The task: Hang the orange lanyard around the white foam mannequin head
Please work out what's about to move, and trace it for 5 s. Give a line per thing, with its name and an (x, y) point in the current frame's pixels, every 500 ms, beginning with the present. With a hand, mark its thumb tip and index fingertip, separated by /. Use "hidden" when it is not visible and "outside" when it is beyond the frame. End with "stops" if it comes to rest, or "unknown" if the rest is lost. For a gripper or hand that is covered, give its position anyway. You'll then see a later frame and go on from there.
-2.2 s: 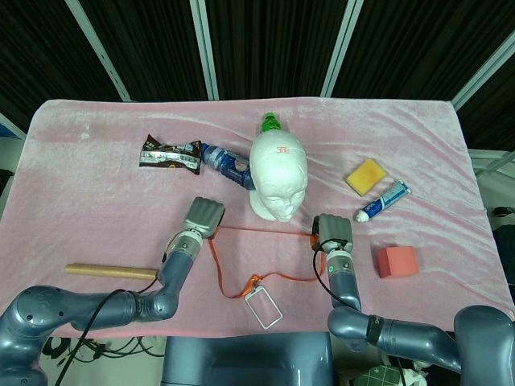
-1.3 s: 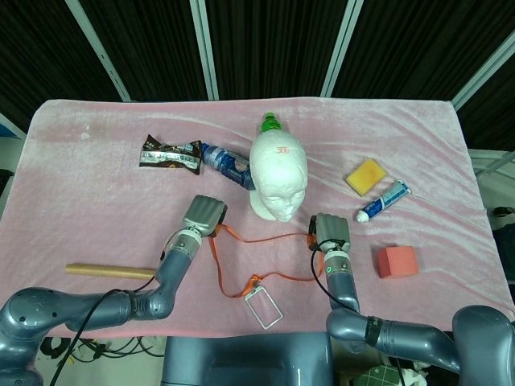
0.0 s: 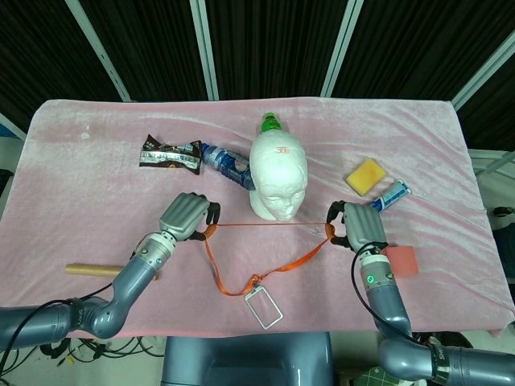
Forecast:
orange lanyard with badge holder: (266, 267) (274, 251) (282, 217) (281, 189) (277, 176) (273, 166) (271, 162) (271, 165) (271, 175) (270, 184) (270, 184)
left robot hand: (215, 225)/(216, 223) (227, 210)/(228, 207) (227, 187)/(227, 184) (221, 162)/(221, 158) (220, 143)/(219, 140) (219, 125)/(217, 123) (214, 114)/(212, 112) (220, 129)/(217, 120) (230, 146)/(224, 119) (232, 148)/(226, 107) (200, 165)/(200, 120)
right robot hand: (327, 224)/(328, 221) (333, 199)/(334, 197) (337, 171)/(338, 168) (338, 147)/(339, 145) (331, 127)/(332, 125) (324, 111)/(326, 108) (322, 102)/(325, 100) (321, 103)/(323, 100) (320, 107)/(326, 87) (345, 113)/(361, 69) (401, 132)/(418, 90)

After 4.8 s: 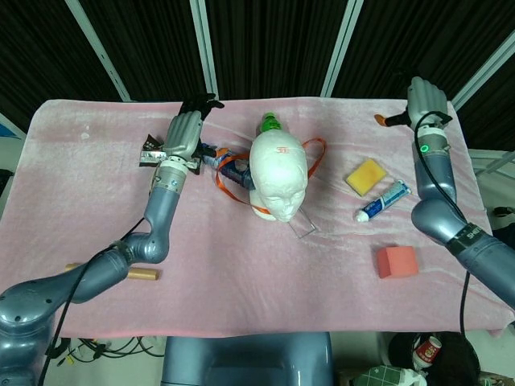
orange lanyard with badge holder: (270, 184) (270, 184) (270, 184) (270, 184) (270, 184) (270, 184) (270, 184) (270, 184) (270, 186) (271, 190) (272, 200)
left robot hand: (228, 150)/(224, 106) (163, 185)/(166, 138) (84, 235)/(82, 189) (67, 268)/(61, 223) (63, 274)/(56, 229) (61, 271)/(52, 227) (60, 269)/(49, 226) stops
right robot hand: (375, 116)/(395, 75) (421, 152)/(434, 112) (405, 201)/(399, 179) (350, 233)/(340, 221) (315, 242)/(303, 229) (305, 241)/(294, 229) (308, 242)/(301, 237) (307, 243)/(300, 238) (301, 243)/(295, 240) (303, 250)/(296, 247) (297, 265)/(291, 264)

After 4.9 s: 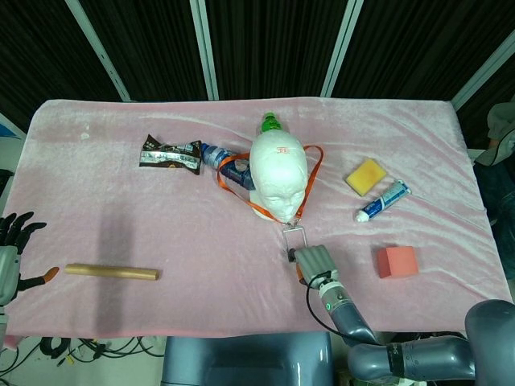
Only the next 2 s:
orange lanyard with badge holder: (272, 199) (274, 211) (275, 219) stops
left robot hand: (59, 268)/(47, 224) (57, 267)/(45, 224) (57, 267)/(45, 224) (59, 269)/(48, 226) (65, 277)/(58, 233)
right robot hand: (298, 263)/(291, 261) (292, 279)/(288, 283) (292, 283)/(286, 280) (319, 272)/(310, 236) (394, 264)/(393, 220)

